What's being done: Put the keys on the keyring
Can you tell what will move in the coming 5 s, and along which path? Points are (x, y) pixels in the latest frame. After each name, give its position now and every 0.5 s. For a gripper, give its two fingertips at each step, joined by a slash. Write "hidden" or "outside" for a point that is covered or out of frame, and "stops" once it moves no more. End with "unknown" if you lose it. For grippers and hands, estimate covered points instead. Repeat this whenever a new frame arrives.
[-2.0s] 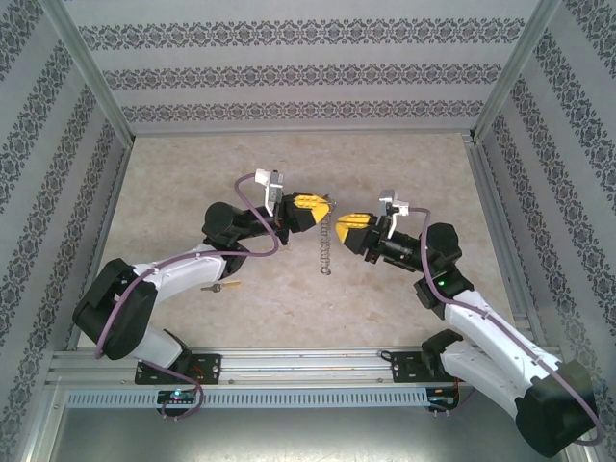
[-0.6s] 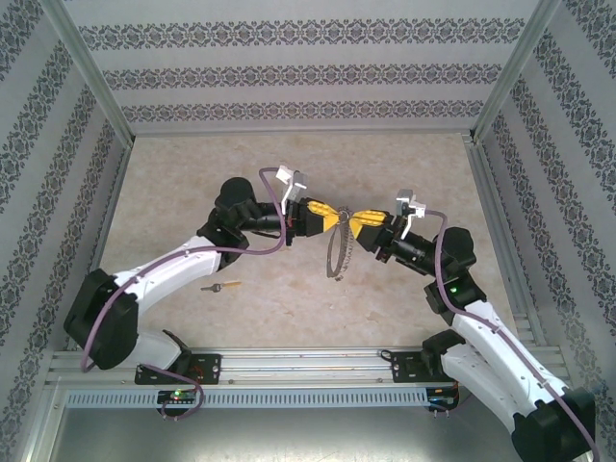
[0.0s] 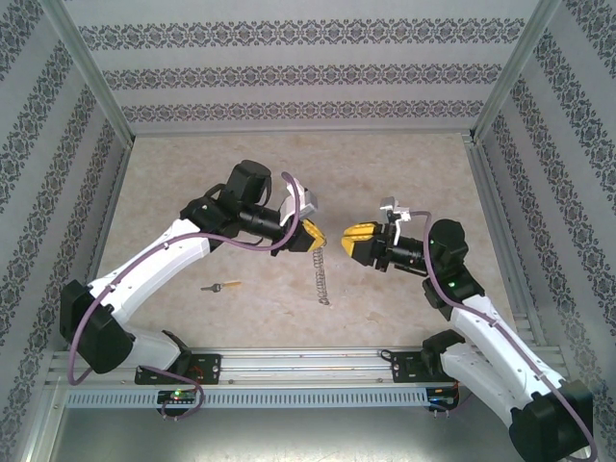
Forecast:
large metal keyring with small rings: (320, 271) (313, 272) (319, 272) (324, 272) (327, 268) (330, 265) stops
robot's left gripper: (323, 242)/(323, 242) (320, 248)/(320, 248) (322, 249)/(322, 249) (322, 248)/(322, 248) (315, 223)/(317, 238) (320, 229)/(322, 239) (325, 231)/(326, 238) (327, 233)/(327, 238) stops
robot's right gripper: (342, 241)/(344, 234) (330, 252)/(331, 244) (323, 254)/(323, 246) (322, 250)/(322, 249) (330, 243)/(330, 243) (331, 243)/(331, 243) (331, 243)/(331, 242) stops

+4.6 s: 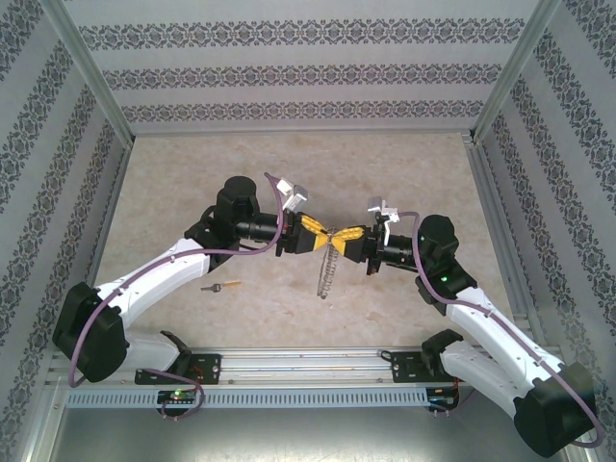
large metal keyring with small rings: (328, 263) (328, 261) (327, 260) (314, 253) (306, 253) (308, 255) (312, 260) (316, 267) (312, 271) stops
robot's left gripper: (327, 234)/(328, 240) (330, 235)/(330, 238) (332, 237)/(332, 238) (312, 238)/(312, 238) (305, 238)/(306, 239) (306, 238)/(306, 238) (313, 240)/(313, 240) (316, 249)/(316, 250) (315, 251)/(315, 251) (314, 253)/(314, 253) (310, 243)/(311, 253)
robot's right gripper: (333, 240)/(333, 239) (333, 238)/(333, 238) (335, 238)/(337, 233) (357, 229)/(366, 217) (356, 232)/(365, 222) (355, 232)/(363, 222) (336, 246)/(340, 234) (325, 250)/(326, 239) (317, 252)/(318, 243) (315, 250)/(315, 249) (321, 241)/(321, 241)

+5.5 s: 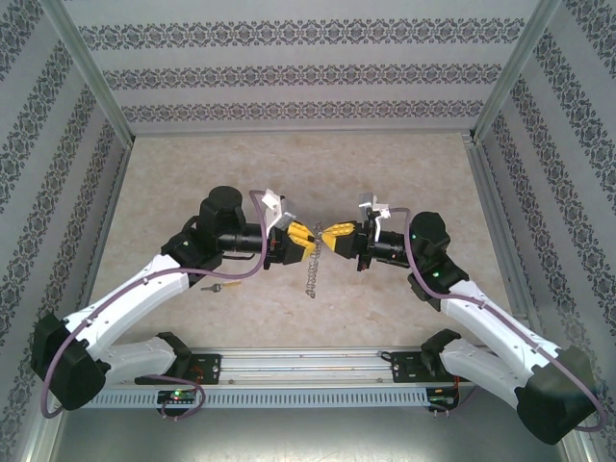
large metal keyring with small rings: (315, 261) (319, 255) (318, 258) (319, 259) (318, 257) (316, 254) (316, 257) (318, 260) (309, 249) (292, 227) (268, 196)
robot's left gripper: (314, 239)/(315, 247) (315, 229)/(316, 234) (317, 228)/(317, 232) (318, 229)/(318, 234) (319, 229)/(319, 235) (320, 230)/(319, 237) (320, 232)/(320, 236) (320, 233)/(320, 234) (310, 231)/(310, 231) (288, 214)/(288, 214) (254, 168)/(254, 168)
robot's right gripper: (323, 236)/(323, 235) (325, 233)/(325, 232) (325, 231)/(325, 231) (326, 230)/(326, 230) (326, 230)/(326, 229) (326, 229)/(326, 229) (325, 228)/(326, 228) (325, 229)/(326, 228) (347, 230)/(355, 219) (326, 263)/(337, 257) (277, 285)/(291, 273)

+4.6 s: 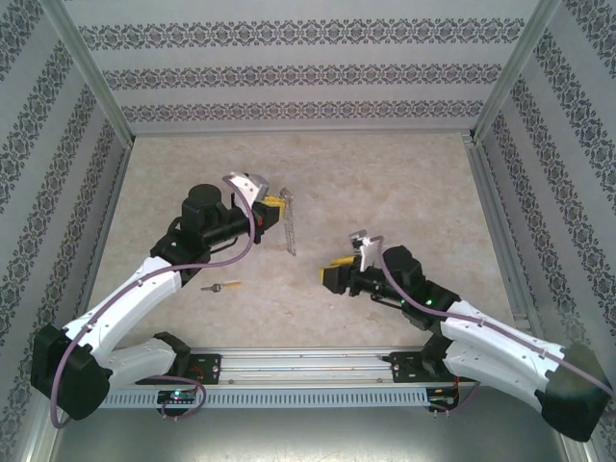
large metal keyring with small rings: (289, 222) (262, 189) (239, 173) (242, 172) (237, 174) (245, 180) (268, 215) (257, 217) (254, 221) (258, 220) (251, 223)
key with yellow tag: (221, 286) (221, 286) (221, 286) (221, 286) (232, 286) (283, 286) (306, 277) stops
robot's left gripper: (283, 205)/(284, 205) (247, 163)/(248, 163) (224, 148)/(224, 148) (224, 144)/(224, 144) (224, 145)/(225, 145) (234, 155)/(234, 155) (256, 184)/(256, 184) (248, 195)/(248, 195) (241, 194)/(242, 194) stops
robot's right gripper: (320, 270)/(331, 264) (265, 283)/(279, 270) (237, 290)/(246, 274) (228, 292)/(234, 278) (234, 289)/(234, 289) (291, 285)/(291, 284) (309, 279)/(318, 273) (317, 272)/(330, 270) (310, 279)/(324, 284) (303, 265)/(312, 275) (299, 270)/(305, 278)

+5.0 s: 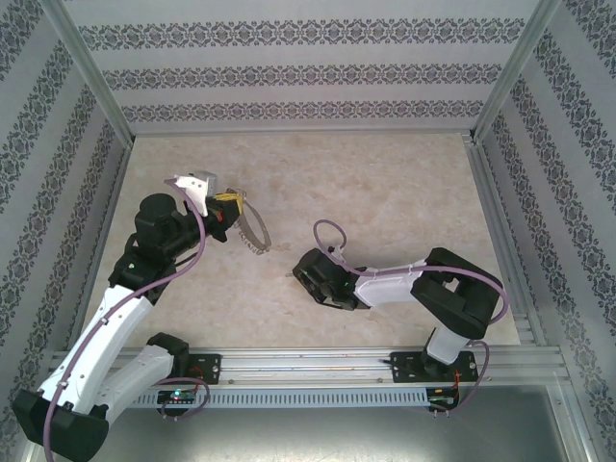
robot's right gripper: (299, 270)/(305, 278) (305, 266)/(307, 269) (311, 271)/(311, 271) (316, 263)/(321, 269) (303, 261)/(309, 268) (300, 261)/(305, 267) (304, 265)/(310, 271) (302, 260)/(308, 266) (300, 255)/(306, 260) stops

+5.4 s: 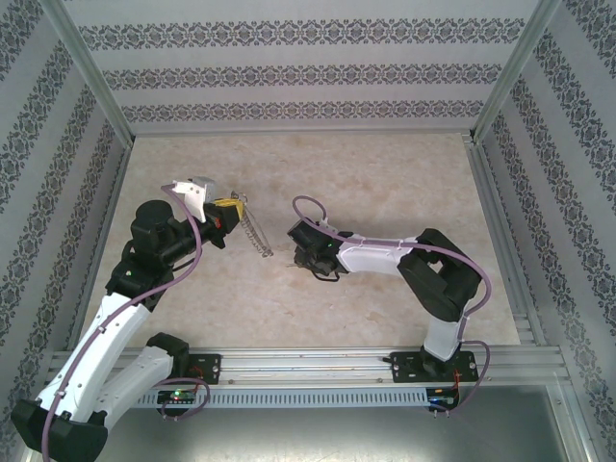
large metal keyring with small rings: (253, 225) (253, 226) (267, 232) (291, 241) (315, 250) (325, 251) (329, 251) (335, 244) (335, 246) stops
key with yellow tag: (304, 265) (313, 261) (325, 254) (338, 246) (352, 238) (351, 238) (342, 239) (341, 233) stops
robot's left gripper: (241, 204)/(242, 204) (242, 205)/(242, 205) (253, 208)/(254, 208) (294, 232)/(294, 233) (315, 235)/(316, 235) (327, 229)/(327, 229) (330, 224)/(330, 225) stops
robot's right gripper: (303, 256)/(309, 259) (307, 256)/(308, 257) (327, 220)/(327, 220) (341, 213)/(342, 213) (358, 227)/(358, 226) (352, 231)/(353, 231) (341, 233)/(341, 232) (340, 226)/(340, 226) (338, 224)/(339, 224) (343, 223)/(343, 222) (345, 223)/(345, 223)

